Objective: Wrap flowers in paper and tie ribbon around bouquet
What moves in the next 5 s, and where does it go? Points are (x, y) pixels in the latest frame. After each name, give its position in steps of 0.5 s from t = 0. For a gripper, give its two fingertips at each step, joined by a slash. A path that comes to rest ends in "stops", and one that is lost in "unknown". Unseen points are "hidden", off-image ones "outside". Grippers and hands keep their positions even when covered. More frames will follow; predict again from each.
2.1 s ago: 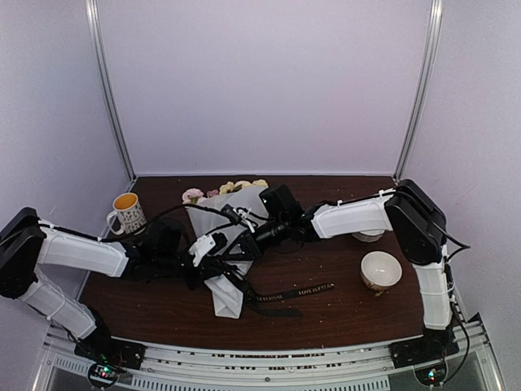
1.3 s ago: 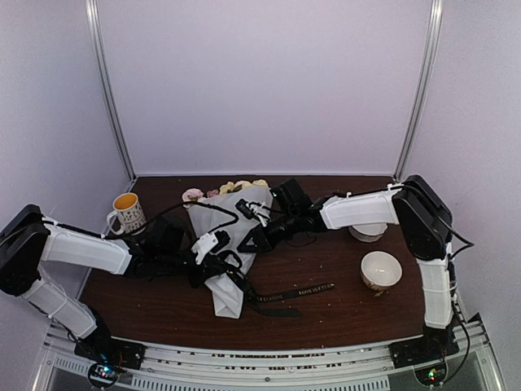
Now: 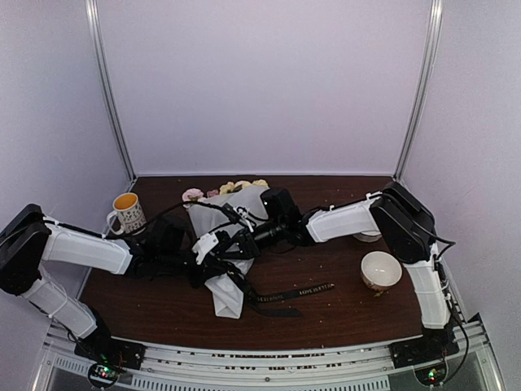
right gripper: (218, 251)/(222, 257) (227, 249)/(230, 254) (228, 252)/(231, 256) (228, 254)/(232, 258) (229, 257)/(233, 261) (229, 264)/(233, 269) (233, 264)/(238, 269) (233, 246)/(238, 250) (240, 249)/(244, 253) (235, 258)/(240, 262) (229, 258)/(234, 262)

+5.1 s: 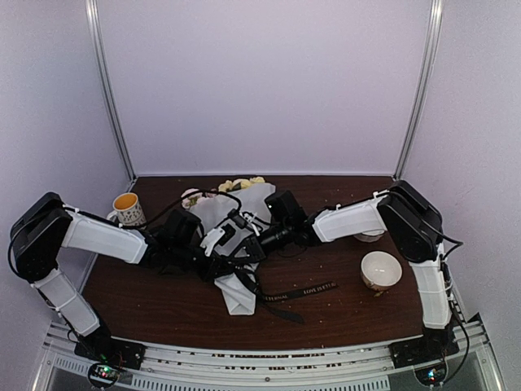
left gripper: (237, 264)/(234, 270) (236, 265)/(234, 270) (235, 264)/(233, 270) (227, 257)/(225, 268) (221, 259)/(219, 269) (215, 261)/(214, 270) (216, 261)/(214, 270) (217, 260)/(216, 269) (211, 264)/(205, 277) (224, 257)/(218, 266) (236, 258)/(230, 264)
right gripper: (228, 257)/(233, 262) (231, 261)/(236, 266) (231, 260)/(236, 265) (233, 253)/(238, 259) (234, 256)/(240, 261) (236, 258)/(242, 262) (236, 254)/(241, 258) (239, 250)/(244, 254) stops

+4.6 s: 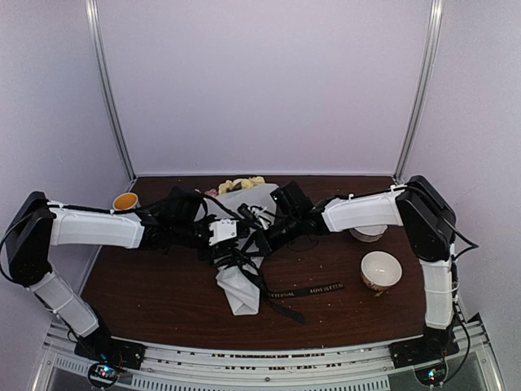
left gripper: (227, 255)/(221, 263) (237, 257)/(231, 264) (239, 256)/(232, 263) (240, 254)/(233, 261) (243, 253)/(237, 261) (248, 255)/(243, 262) stops

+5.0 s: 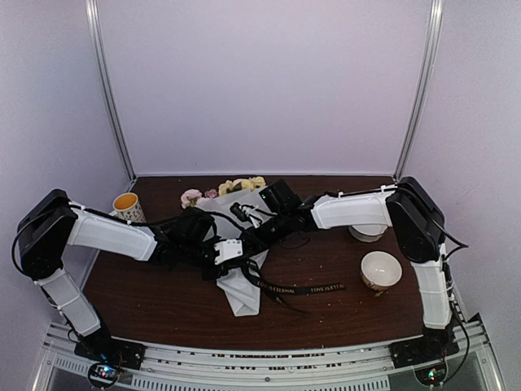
black lettered ribbon: (269, 281) (269, 281) (267, 280) (267, 279) (267, 279) (266, 276) (263, 275) (261, 275) (264, 274) (264, 273) (259, 272)
left gripper: (249, 257)/(244, 265) (247, 257)/(243, 265) (225, 265)/(221, 273) (222, 265)/(219, 271) (223, 262)/(220, 267) (215, 264)/(213, 269) (205, 266)/(203, 270) (203, 267)/(202, 271) (205, 266)/(203, 270) (205, 266)/(203, 271) (201, 269)/(199, 274)
right gripper: (232, 250)/(237, 256) (232, 250)/(237, 256) (233, 249)/(238, 254) (233, 249)/(238, 254) (236, 247)/(241, 251) (251, 239)/(256, 244) (279, 247)/(281, 252) (294, 257)/(295, 261) (302, 255)/(304, 260) (302, 253)/(304, 257) (292, 239)/(295, 244)

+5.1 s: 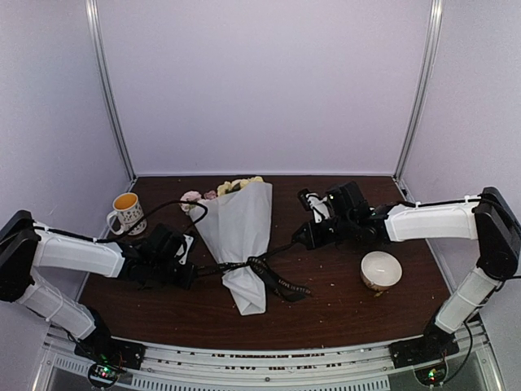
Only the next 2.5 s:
black lettered ribbon: (258, 272) (268, 274) (269, 275) (258, 282) (253, 285) (253, 287)
left gripper: (200, 270)/(199, 275) (210, 267)/(208, 271) (210, 267)/(208, 271) (199, 270)/(198, 275) (192, 270)/(190, 279) (186, 257)/(181, 270)
right gripper: (291, 237)/(294, 242) (309, 255)/(312, 260) (309, 257)/(312, 261) (299, 265)/(301, 269) (306, 248)/(308, 253) (342, 208)/(349, 223)

